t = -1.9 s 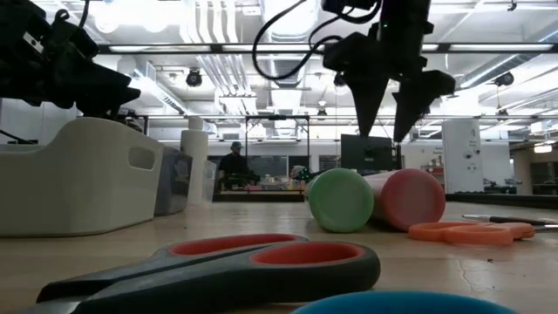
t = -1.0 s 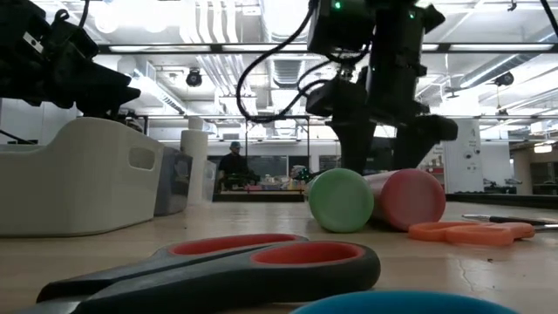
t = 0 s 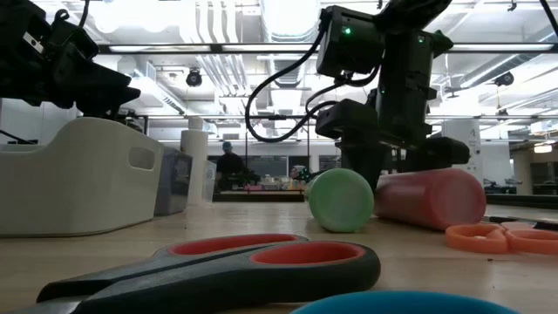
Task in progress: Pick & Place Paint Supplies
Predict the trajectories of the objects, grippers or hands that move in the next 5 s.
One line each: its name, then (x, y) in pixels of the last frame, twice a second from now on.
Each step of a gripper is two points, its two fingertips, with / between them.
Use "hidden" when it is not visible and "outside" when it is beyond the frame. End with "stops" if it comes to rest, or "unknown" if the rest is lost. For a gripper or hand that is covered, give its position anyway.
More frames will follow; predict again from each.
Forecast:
pink paint bottle: (425, 198) (431, 197) (382, 159) (302, 99) (242, 94) (202, 110) (192, 125) (189, 140) (196, 150) (199, 154) (198, 155)
robot's left gripper: (139, 94)/(130, 84) (139, 94)/(130, 84) (139, 94)/(130, 84) (139, 94)/(130, 84) (139, 97)/(131, 87) (139, 103)/(131, 93) stops
robot's right gripper: (368, 210)/(406, 216) (370, 210)/(395, 214) (333, 148)/(351, 155) (272, 85)/(284, 91) (226, 71)/(236, 78) (190, 83)/(199, 89) (174, 103)/(184, 108) (175, 116)/(185, 121) (175, 121)/(188, 127) (175, 121)/(188, 128) (182, 122)/(195, 129)

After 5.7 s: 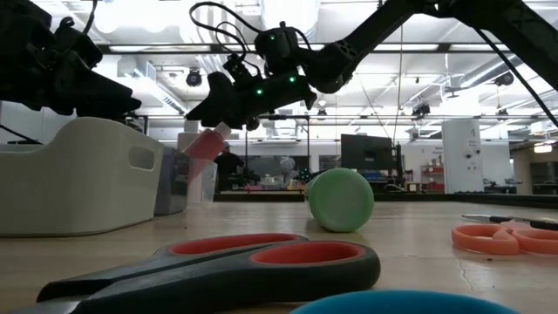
pink paint bottle: (195, 156) (195, 157) (195, 157) (194, 158) (194, 157) (192, 155) (190, 151) (193, 153) (195, 155) (195, 157) (185, 161)
robot's right gripper: (187, 116)/(199, 123) (185, 101)/(198, 109) (201, 98)/(216, 110) (220, 101)/(232, 123) (212, 117)/(227, 138) (206, 109)/(220, 131) (199, 100)/(213, 122) (201, 105)/(216, 126) (207, 114)/(222, 133) (201, 103)/(216, 124) (198, 102)/(214, 121)

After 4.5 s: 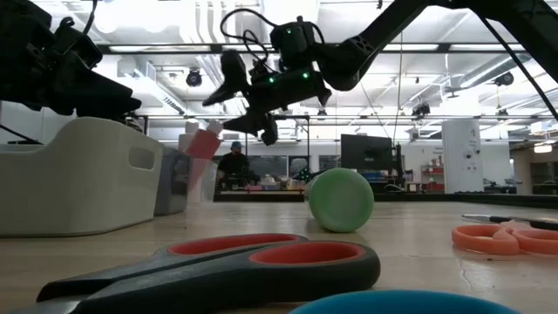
pink paint bottle: (195, 157) (185, 161) (176, 175) stops
robot's right gripper: (201, 103)/(216, 124) (198, 102)/(214, 121) (219, 107)/(234, 117) (282, 114)/(299, 126) (333, 132)/(361, 146) (326, 152)/(361, 167) (307, 169)/(346, 186) (307, 183)/(344, 199) (310, 184)/(342, 198) stops

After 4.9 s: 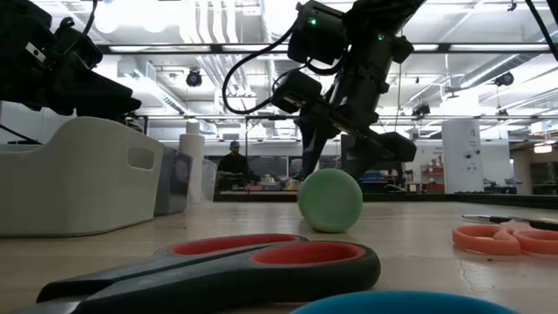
green paint bottle: (330, 200) (327, 200) (324, 200) (342, 199) (324, 182) (317, 174) (315, 191) (314, 195) stops
robot's right gripper: (311, 187)/(340, 199) (305, 199)/(346, 214) (307, 201)/(346, 216) (311, 202)/(341, 213) (292, 154)/(315, 166) (281, 143)/(302, 150) (277, 130)/(297, 131) (294, 154)/(314, 161) (291, 185)/(319, 192) (291, 198)/(317, 203) (295, 198)/(313, 200)

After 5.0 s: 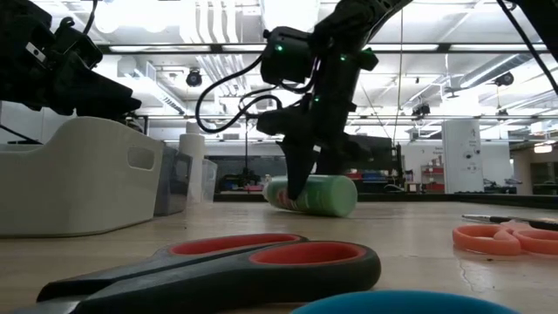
green paint bottle: (311, 195) (276, 145) (221, 94) (201, 114) (178, 137) (179, 154) (179, 166) (177, 170) stops
robot's right gripper: (295, 198)/(313, 200) (263, 143)/(277, 144) (209, 92)/(222, 96) (187, 111)/(198, 116) (168, 138)/(179, 140) (165, 148)/(176, 150) (163, 149)/(179, 153) (157, 130)/(173, 134) (148, 119)/(164, 125) (174, 122)/(189, 126) (273, 110)/(278, 115)

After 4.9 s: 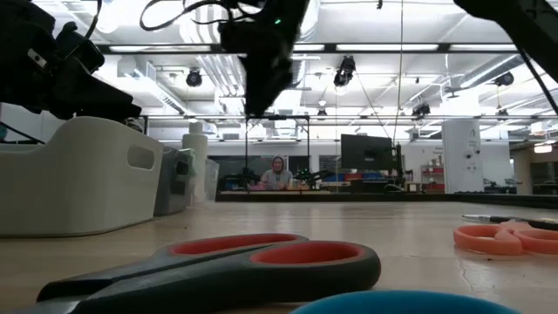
robot's right gripper: (252, 112)/(260, 117) (317, 124)/(318, 120) (370, 126)/(380, 129) (425, 113)/(435, 125) (458, 125)/(476, 139) (451, 126)/(481, 143) (468, 177)/(507, 182) (465, 215)/(504, 212) (465, 229)/(505, 222) (467, 229)/(492, 225) (476, 227)/(478, 227)

